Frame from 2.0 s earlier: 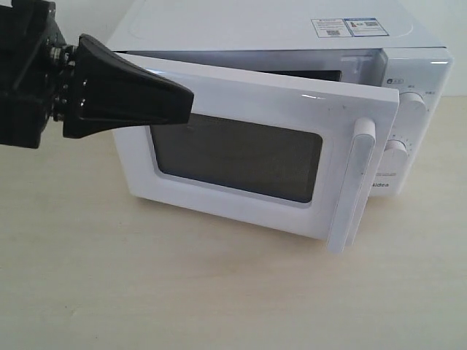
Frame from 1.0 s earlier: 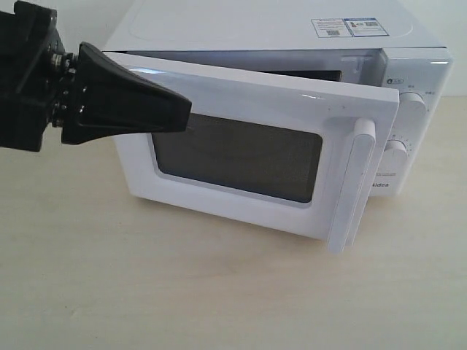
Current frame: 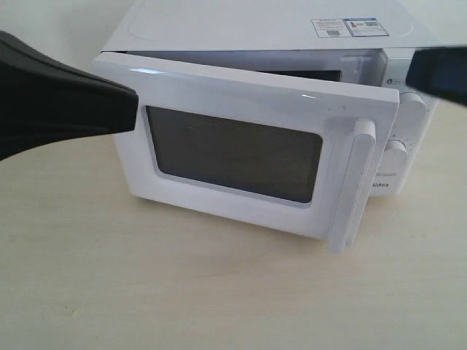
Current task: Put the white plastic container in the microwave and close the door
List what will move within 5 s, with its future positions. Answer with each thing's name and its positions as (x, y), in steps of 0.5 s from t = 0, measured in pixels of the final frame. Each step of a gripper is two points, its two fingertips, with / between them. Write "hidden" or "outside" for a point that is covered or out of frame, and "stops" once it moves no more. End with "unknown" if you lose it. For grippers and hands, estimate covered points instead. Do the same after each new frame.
robot's left gripper: (136, 108)/(138, 111) (134, 102)/(135, 105) (134, 102)/(135, 104) (133, 100)/(135, 102) (133, 100)/(135, 102) (133, 100)/(135, 102) (133, 99)/(135, 102) (132, 93)/(133, 96) stops
robot's right gripper: (411, 57)/(411, 57) (415, 5)/(415, 5) outside (450, 3)/(450, 3) outside outside outside (382, 75)/(382, 75) (300, 108)/(300, 108) (255, 129)/(255, 129) (255, 122)/(255, 122)

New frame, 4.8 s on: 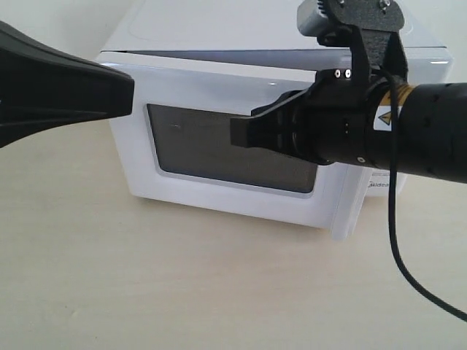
white microwave door: (248, 141) (248, 141) (248, 141) (248, 141) (248, 141) (247, 138) (246, 131) (244, 128) stops
robot's right gripper: (254, 120)/(255, 120) (252, 118)/(253, 117) (257, 101)/(257, 101) (273, 99)/(273, 99) (288, 107)/(288, 107) (285, 109)/(285, 109) (306, 88)/(306, 88) (304, 85)/(304, 85) (298, 78)/(298, 78) (330, 60)/(330, 60) (419, 64)/(419, 64)

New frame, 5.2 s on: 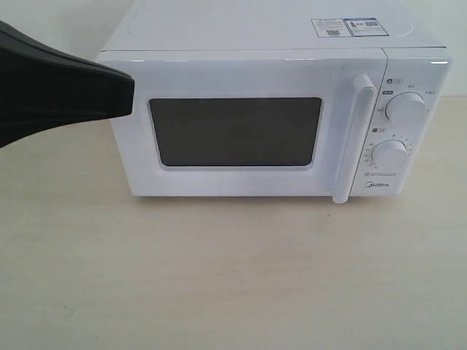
robot's left gripper: (132, 92)/(133, 94) (132, 92)/(133, 94) (132, 92)/(133, 94) (132, 92)/(133, 94) (132, 92)/(133, 94) (132, 92)/(133, 94) (132, 92)/(133, 94) (132, 92)/(133, 94) (132, 92)/(133, 94) outside outside

